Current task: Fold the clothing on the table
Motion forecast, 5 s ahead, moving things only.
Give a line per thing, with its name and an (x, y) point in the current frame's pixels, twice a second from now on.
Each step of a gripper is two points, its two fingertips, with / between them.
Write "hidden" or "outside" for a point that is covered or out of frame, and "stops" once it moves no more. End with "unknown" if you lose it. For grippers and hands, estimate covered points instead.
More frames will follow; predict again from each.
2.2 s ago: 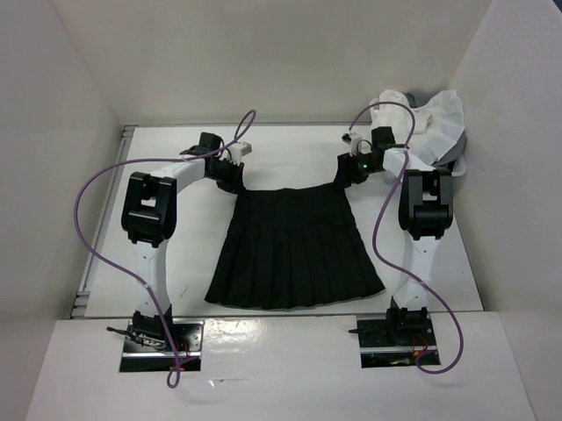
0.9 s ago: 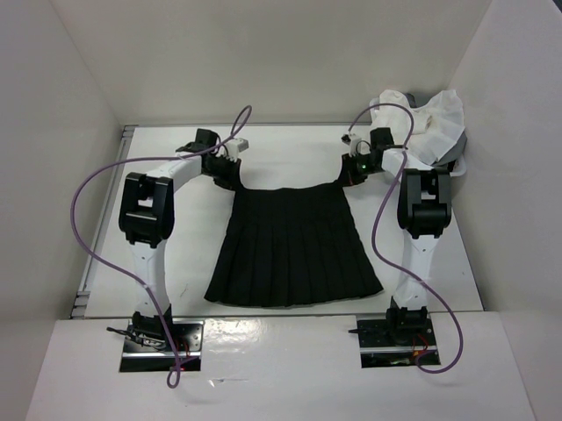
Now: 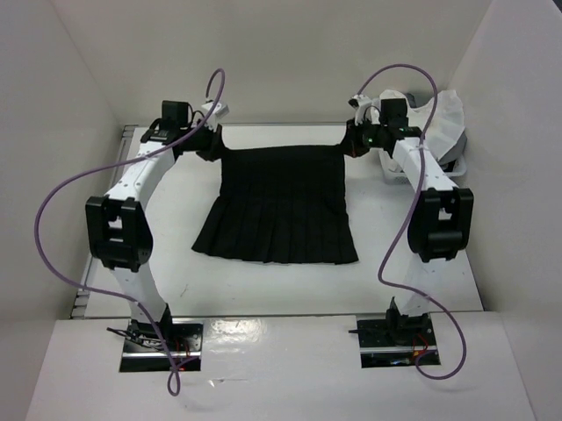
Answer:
black pleated skirt: (280, 207) (279, 233) (285, 265) (297, 275) (298, 275) (298, 275) (297, 274) (295, 268) (264, 222) (260, 218) (260, 218)
robot's left gripper: (227, 153)/(227, 153) (221, 188)/(221, 188) (207, 215)/(209, 219) (202, 227)/(206, 242) (180, 200)/(203, 224) (172, 199)/(202, 211) (169, 201)/(199, 211) (165, 199)/(196, 208) (162, 198)/(194, 207) (189, 203)/(216, 209) (211, 210)/(233, 213)
robot's right gripper: (339, 150)/(339, 150) (338, 185)/(338, 185) (336, 222)/(336, 222) (327, 265)/(325, 243) (327, 266)/(328, 240) (302, 262)/(318, 243) (301, 269)/(318, 251) (298, 268)/(318, 249) (262, 219)/(279, 198) (264, 216)/(281, 195) (289, 204)/(309, 186)

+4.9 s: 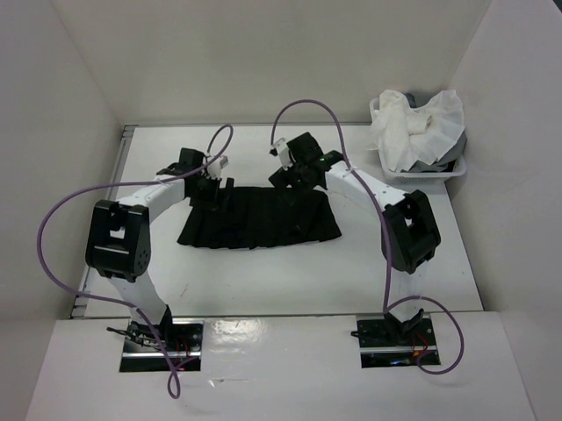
robot's left gripper: (211, 207)/(233, 211) (204, 214)/(227, 217) (201, 215)/(224, 218) (197, 215)/(221, 219) (196, 215)/(220, 220) (196, 215)/(220, 220) (194, 215)/(218, 221) (182, 214)/(206, 221) (164, 187)/(192, 194) (164, 204)/(194, 210) (160, 204)/(191, 208)
robot's right gripper: (286, 200)/(306, 182) (290, 211)/(309, 193) (309, 222)/(329, 203) (320, 227)/(340, 207) (306, 203)/(329, 184) (306, 229)/(325, 210) (313, 227)/(333, 209) (316, 223)/(335, 206) (311, 202)/(333, 184) (288, 220)/(310, 208) (263, 231)/(286, 218)

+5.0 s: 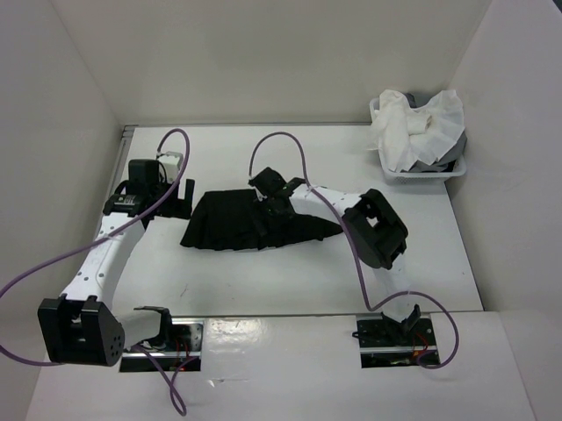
robot's left gripper: (160, 204)/(191, 209) (160, 203)/(190, 208) (163, 204)/(193, 209) (190, 202)/(212, 205) (200, 205)/(207, 205) (205, 206)/(205, 206) stops
robot's right gripper: (263, 232)/(285, 218) (263, 226)/(285, 212) (265, 230)/(284, 212) (270, 236)/(288, 217) (270, 235)/(287, 216) (279, 219)/(299, 202) (320, 199)/(341, 188) (331, 207)/(348, 200) (326, 216)/(339, 211) (317, 220)/(327, 216) (317, 219)/(326, 216)

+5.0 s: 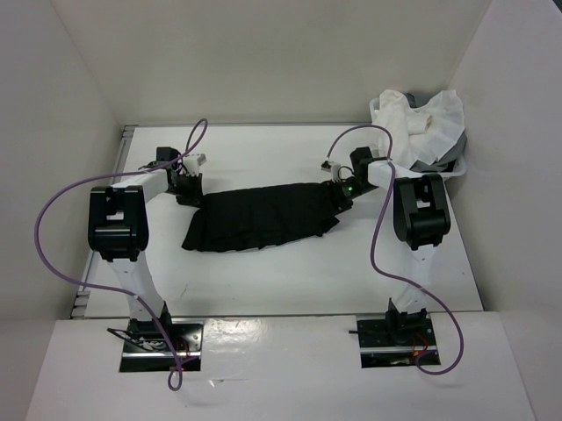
black pleated skirt: (263, 217) (259, 219) (262, 215) (266, 208) (258, 216) (252, 222) (248, 225) (245, 224) stops
robot's left gripper: (206, 207)/(206, 207) (206, 207)/(206, 207) (208, 209)/(208, 209) (219, 211)/(219, 211) (219, 211)/(219, 211) (220, 212)/(220, 212) (220, 212)/(220, 212) (220, 212)/(220, 212) (219, 212)/(219, 212) (164, 184)/(190, 184) (221, 185)/(232, 195)
robot's right gripper: (317, 219)/(325, 217) (313, 224)/(314, 224) (323, 213)/(323, 213) (303, 189)/(303, 189) (273, 206)/(273, 206) (253, 210)/(253, 210) (241, 228)/(241, 228) (232, 226)/(233, 224) (226, 242)/(237, 218) (305, 209)/(324, 189) (323, 225)/(343, 208)

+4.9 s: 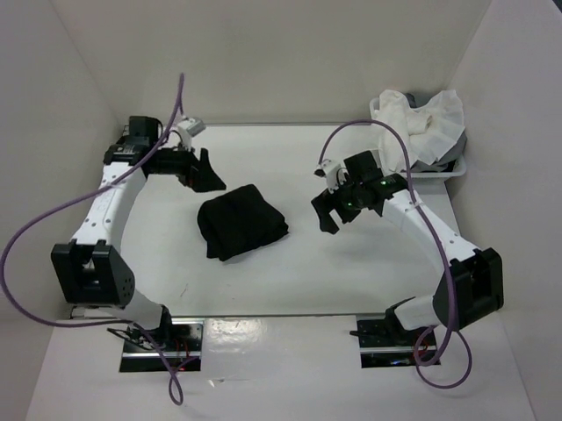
robot's left gripper: (213, 176)/(226, 187) (242, 205)/(254, 215) (234, 212)/(250, 226) (224, 227)/(238, 242) (208, 237)/(219, 257) (184, 245)/(199, 263) (195, 189)/(211, 209) (214, 231)/(222, 243) (212, 241)/(219, 249) (178, 157)/(200, 177) (134, 217)/(166, 215)
robot's right gripper: (321, 227)/(341, 210) (322, 224)/(342, 208) (322, 225)/(341, 208) (322, 225)/(341, 208) (322, 224)/(341, 207) (322, 225)/(341, 208) (322, 225)/(341, 208) (322, 225)/(341, 208) (322, 225)/(341, 208) (337, 211)/(360, 195) (395, 193)/(428, 194)

